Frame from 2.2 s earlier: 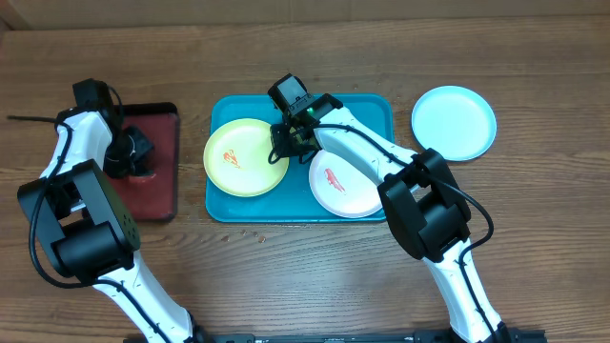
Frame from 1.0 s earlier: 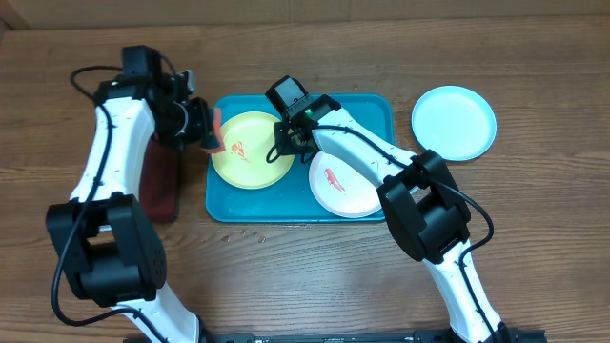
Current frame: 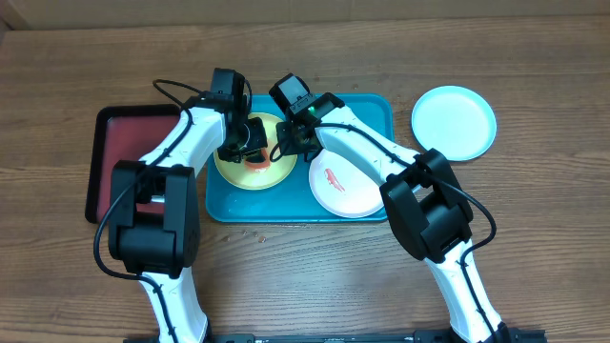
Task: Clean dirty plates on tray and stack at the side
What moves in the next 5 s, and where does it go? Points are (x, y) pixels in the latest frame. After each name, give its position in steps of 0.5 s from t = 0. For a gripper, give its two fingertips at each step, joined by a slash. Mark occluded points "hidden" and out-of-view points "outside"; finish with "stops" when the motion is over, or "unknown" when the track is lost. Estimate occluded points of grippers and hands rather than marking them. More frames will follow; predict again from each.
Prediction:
yellow plate: (254, 151) (254, 151) (254, 151) (254, 151) (254, 151) (254, 151) (254, 151) (255, 151) (263, 137) (266, 112) (266, 91)
red and dark green sponge: (255, 158) (251, 154) (246, 156) (241, 174) (246, 173) (250, 173) (255, 150) (238, 171) (169, 154) (150, 161) (151, 167)
robot's left gripper: (255, 150)/(255, 150) (223, 148)/(223, 148) (258, 145)/(259, 145) (232, 167)/(233, 167) (253, 133)/(253, 133) (254, 164)/(254, 164) (246, 138)/(246, 138) (250, 161)/(250, 161) (165, 141)/(165, 141) (122, 154)/(123, 154) (146, 157)/(147, 156)
robot's right gripper: (298, 145)/(298, 145) (298, 145)/(298, 145) (298, 145)/(298, 145) (298, 145)/(298, 145) (298, 145)/(298, 145) (298, 145)/(298, 145) (297, 144)/(297, 144) (297, 144)/(297, 144) (302, 125)/(302, 125) (300, 99)/(300, 99) (277, 79)/(277, 79)

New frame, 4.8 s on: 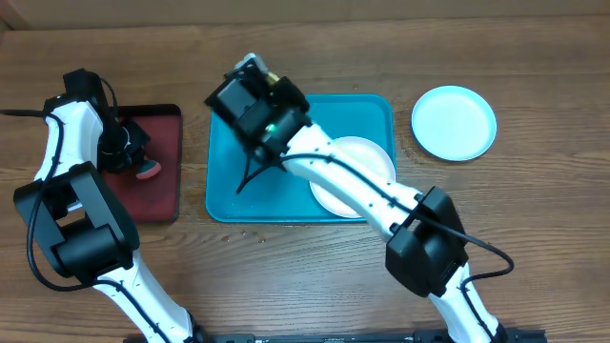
yellow plate: (268, 98) (264, 83) (272, 86) (319, 98) (394, 111) (454, 122) stops
white plate: (352, 177) (352, 177) (352, 177) (352, 177) (352, 177) (352, 177) (352, 177) (352, 177) (351, 177) (341, 175) (301, 165)
red and dark green sponge: (145, 167) (158, 167) (154, 161) stops
robot's left gripper: (141, 161)/(141, 160) (147, 163)/(159, 153) (122, 157)/(150, 134) (124, 161)/(158, 131) (126, 164)/(160, 134) (126, 164)/(160, 134) (126, 164)/(160, 133) (126, 164)/(160, 133) (126, 163)/(159, 133) (128, 162)/(161, 131) (138, 156)/(172, 129)
robot's right gripper: (291, 91)/(291, 91) (277, 69)/(277, 69) (279, 66)/(279, 66) (396, 72)/(396, 72) (507, 118)/(507, 118) (476, 127)/(492, 135) (379, 139)/(398, 132) (370, 156)/(388, 144) (374, 160)/(384, 153) (379, 163)/(383, 161) (331, 150)/(331, 150)

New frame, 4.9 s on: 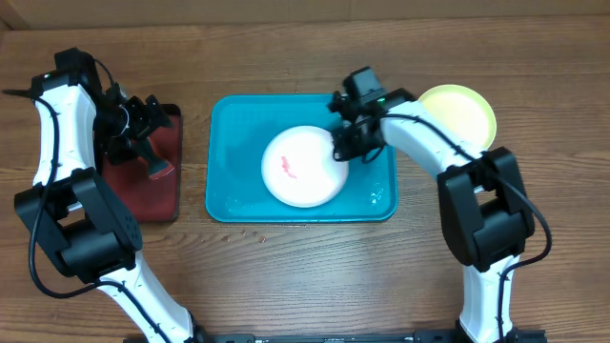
white plate: (304, 166) (290, 162) stops
red and dark green sponge: (152, 157) (152, 157) (153, 159) (154, 161) (155, 163) (156, 169) (153, 174) (149, 171) (148, 171) stops
robot's left gripper: (140, 155)/(172, 126) (132, 158)/(167, 131) (130, 160)/(166, 133) (141, 168)/(167, 148) (142, 174)/(160, 160) (153, 171)/(156, 168) (147, 185)/(163, 174) (134, 178)/(168, 153) (144, 158)/(148, 155) (132, 189)/(168, 165) (144, 174)/(152, 169)
robot's right gripper: (342, 152)/(342, 152) (324, 154)/(335, 152) (328, 154)/(335, 153) stops

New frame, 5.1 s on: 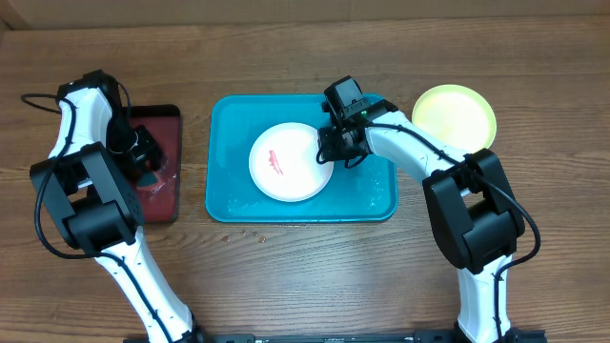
red and dark green sponge: (147, 175) (147, 176) (145, 174) (151, 168) (172, 150) (193, 132) (237, 131) (294, 160) (294, 165) (286, 165) (283, 167)
robot's left gripper: (139, 179)/(158, 166) (148, 181)/(152, 178) (135, 178)/(161, 162) (129, 153)/(129, 153) (134, 139)/(135, 139) (147, 119)/(147, 119) (242, 127)/(242, 127) (297, 153)/(297, 153) (285, 158)/(300, 155) (285, 158)/(290, 157) (289, 158)/(289, 158)

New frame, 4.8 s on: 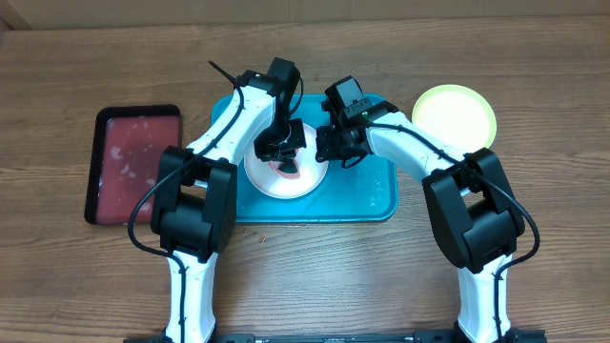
red and dark green sponge: (287, 166) (275, 170) (264, 156) (271, 169) (270, 161) (287, 168) (268, 156) (284, 150) (276, 151) (272, 166) (263, 163)
robot's left gripper: (289, 159)/(290, 158) (271, 162)/(271, 162) (269, 146)/(269, 146) (298, 166)/(298, 166) (265, 149)/(265, 149) (298, 161)/(299, 161) (257, 153)/(259, 154) (296, 151)/(299, 151) (265, 159)/(265, 159) (288, 158)/(289, 158) (244, 158)/(244, 158)

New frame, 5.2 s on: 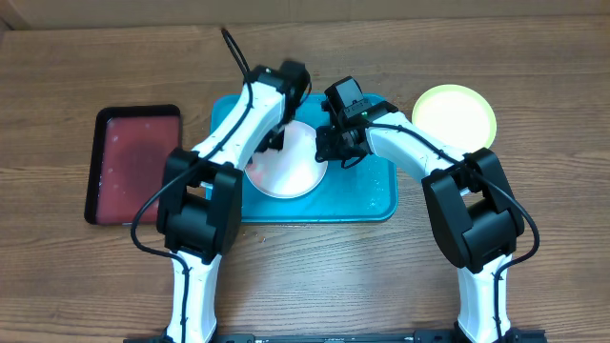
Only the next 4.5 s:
white plate: (285, 159) (285, 159) (285, 159) (286, 159) (291, 157) (306, 132) (307, 112) (328, 104) (355, 100) (376, 96)
red and dark green sponge: (257, 152) (198, 128) (150, 164) (145, 171) (141, 166) stops
robot's left gripper: (243, 144)/(243, 144) (173, 112)/(174, 112) (144, 161)/(145, 160) (138, 166)/(146, 159) (111, 146)/(145, 114) stops
robot's right gripper: (325, 153)/(325, 153) (326, 153)/(326, 153) (326, 153)/(326, 153) (326, 153)/(326, 152) (328, 154)/(328, 154) (351, 113)/(351, 113) (331, 99)/(331, 99) (331, 81)/(331, 81) (329, 102)/(329, 102) (451, 91)/(451, 91)

